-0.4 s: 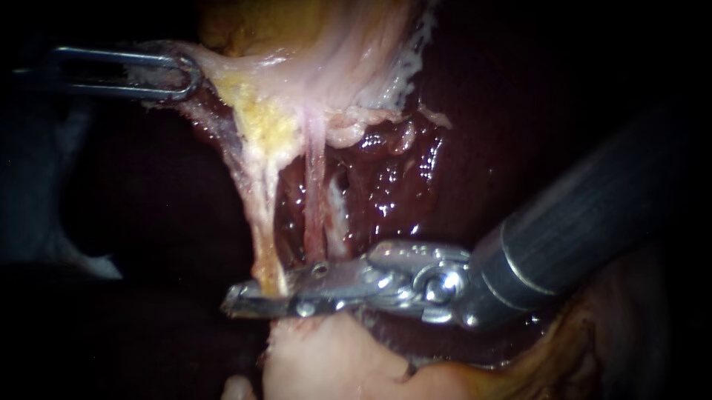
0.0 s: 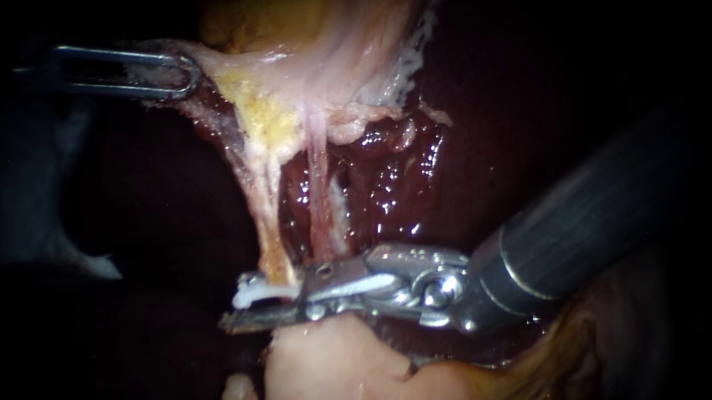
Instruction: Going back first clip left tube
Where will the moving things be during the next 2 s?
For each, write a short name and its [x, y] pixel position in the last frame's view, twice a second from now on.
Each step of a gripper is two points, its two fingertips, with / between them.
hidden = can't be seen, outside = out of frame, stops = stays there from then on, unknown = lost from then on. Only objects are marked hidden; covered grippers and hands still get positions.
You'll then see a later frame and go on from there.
white surgical clip: [267, 292] [270, 278] stops
right gripper: [240, 279]/[220, 324] [259, 249]/[243, 307] [355, 217]/[347, 284] [417, 198]/[414, 270] [442, 192]/[439, 266]

